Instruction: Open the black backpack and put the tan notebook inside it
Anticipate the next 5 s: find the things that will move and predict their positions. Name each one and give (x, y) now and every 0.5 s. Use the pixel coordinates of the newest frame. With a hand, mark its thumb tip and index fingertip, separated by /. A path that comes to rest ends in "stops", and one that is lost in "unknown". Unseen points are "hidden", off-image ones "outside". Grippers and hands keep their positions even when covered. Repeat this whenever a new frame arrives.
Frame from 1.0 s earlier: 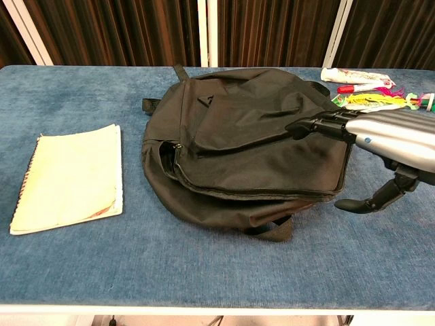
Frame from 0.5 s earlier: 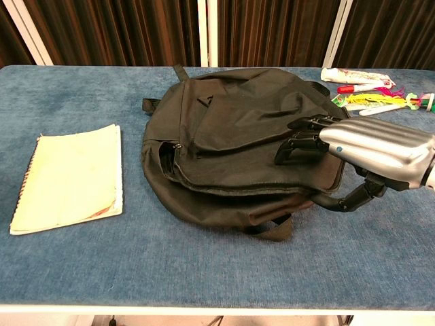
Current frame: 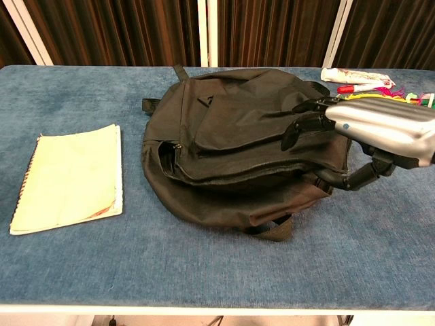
black backpack: (245, 149) (245, 148) (247, 132) (247, 128) (247, 129) (251, 127) (259, 123) (261, 122) (260, 122) (251, 117) (231, 112)
tan spiral notebook: (73, 179) (73, 179) (73, 179) (73, 179) (83, 176) (104, 167) (119, 156) (124, 147) (114, 137) (79, 108) (110, 98)
left robot hand: outside outside (0, 192)/(3, 119) (0, 192)/(49, 127) (34, 191)/(75, 134) (63, 182)/(94, 132) (81, 165)/(111, 125) (92, 156)/(113, 131) (86, 128)/(93, 118) (56, 106)/(52, 87) (85, 99)/(83, 79)
right robot hand: (311, 168)/(283, 149) (269, 145)/(254, 127) (282, 62)/(279, 45) (274, 50)/(279, 32) (274, 50)/(279, 33) (275, 50)/(280, 33) (276, 47)/(281, 30) (277, 46)/(282, 30) (276, 48)/(280, 32) (251, 27)/(254, 15) (221, 2)/(226, 0)

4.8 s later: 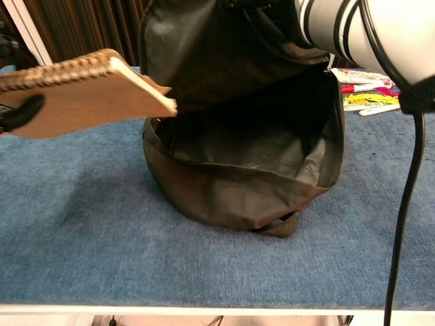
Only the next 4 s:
black backpack: (242, 112) (214, 113) (209, 114) (206, 114) (204, 115) (203, 115) (203, 120) (203, 135) (204, 150)
tan spiral notebook: (75, 97) (162, 101) (188, 103) (207, 108) (206, 122) (199, 126) (194, 134) (192, 137) (192, 137)
left robot hand: (43, 97)/(39, 78) (146, 101)/(150, 81) (176, 105)/(183, 87) (201, 111)/(211, 96) (207, 126)/(218, 114) (196, 137)/(202, 119) (153, 137)/(158, 86) (59, 124)/(60, 68) outside
right robot hand: (230, 3)/(235, 0) (208, 0)/(214, 0) (199, 0)/(205, 0) (195, 0)/(202, 0) (194, 0)/(200, 0) (192, 0)/(198, 0) (202, 0)/(208, 0) (201, 48)/(197, 37) (241, 118)/(218, 57)

